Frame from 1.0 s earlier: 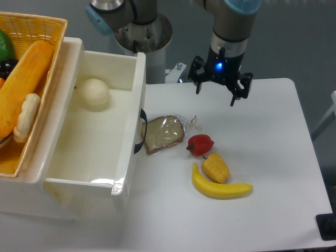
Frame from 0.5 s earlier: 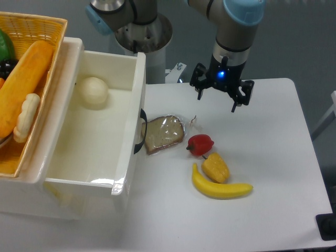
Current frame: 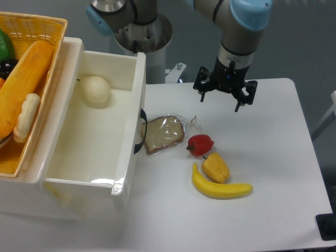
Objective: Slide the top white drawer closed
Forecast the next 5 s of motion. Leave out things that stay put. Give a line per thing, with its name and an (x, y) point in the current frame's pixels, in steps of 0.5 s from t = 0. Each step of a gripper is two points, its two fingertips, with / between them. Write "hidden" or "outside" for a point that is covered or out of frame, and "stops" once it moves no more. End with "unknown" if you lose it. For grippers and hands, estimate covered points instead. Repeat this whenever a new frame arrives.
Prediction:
white drawer with black handle: (98, 125) (98, 125) (98, 125) (98, 125) (98, 125) (98, 125) (98, 125) (96, 125) (91, 125) (85, 125) (81, 124)
pale round pear: (96, 90) (96, 91) (96, 91) (96, 91) (96, 91) (96, 91) (96, 91) (94, 90) (88, 90) (76, 89) hidden
gripper: (235, 108)/(203, 100) (229, 113)/(199, 105) (216, 126)/(187, 118) (199, 137)/(172, 129) (194, 142)/(167, 134) (188, 146)/(161, 138) (181, 148)/(153, 140) (177, 148)/(149, 140) (168, 150)/(141, 141) (155, 150)/(127, 139) (145, 151)/(117, 139)

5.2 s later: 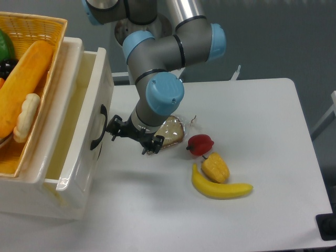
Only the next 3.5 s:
gripper: (142, 151)/(114, 138) (136, 150)/(108, 137) (133, 150)/(105, 137) (130, 150)/(102, 136) (130, 150)/(102, 136) (170, 150)/(140, 140) (218, 140)/(188, 130) (263, 115)/(234, 103)

